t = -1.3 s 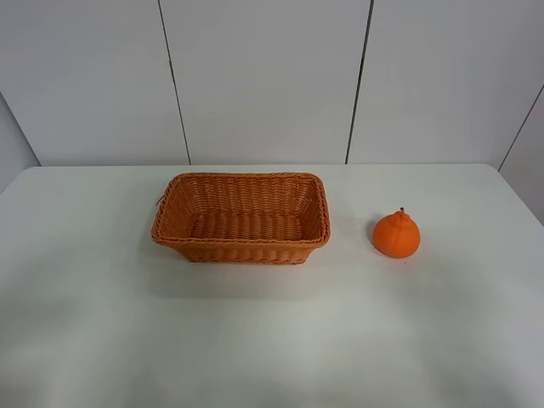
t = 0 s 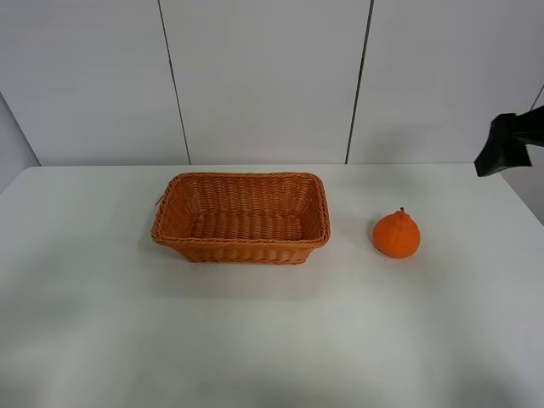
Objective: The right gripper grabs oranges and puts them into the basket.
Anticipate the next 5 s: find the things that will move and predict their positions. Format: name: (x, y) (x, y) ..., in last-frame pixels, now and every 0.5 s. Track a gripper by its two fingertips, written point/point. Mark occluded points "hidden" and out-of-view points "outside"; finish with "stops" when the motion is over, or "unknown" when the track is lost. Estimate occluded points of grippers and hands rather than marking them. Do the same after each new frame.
orange with knobbed top: (396, 235) (396, 235) (396, 235) (397, 237) (401, 218) (412, 139) (318, 127) (269, 174) (250, 213) (247, 217) (248, 218)
black robot gripper: (479, 176)/(530, 166) (420, 199)/(472, 191) (378, 228)/(427, 222) (379, 241)/(421, 232) (392, 222)/(423, 207) (402, 143)/(437, 126) (309, 130)/(342, 110) (261, 176)/(288, 159) (241, 207)/(272, 190) (256, 176)/(303, 157) (337, 130)/(386, 121)

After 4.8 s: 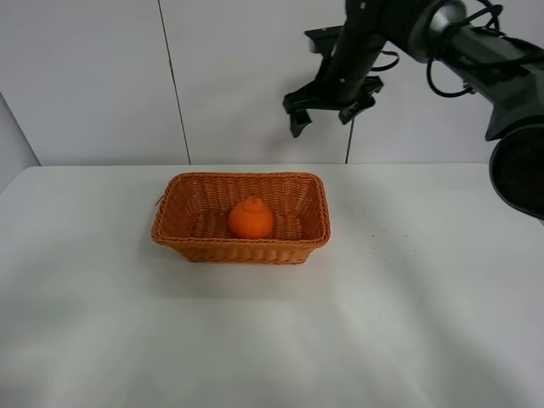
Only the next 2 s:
black robot gripper: (296, 137)/(344, 123) (394, 122)/(445, 118) outside outside outside

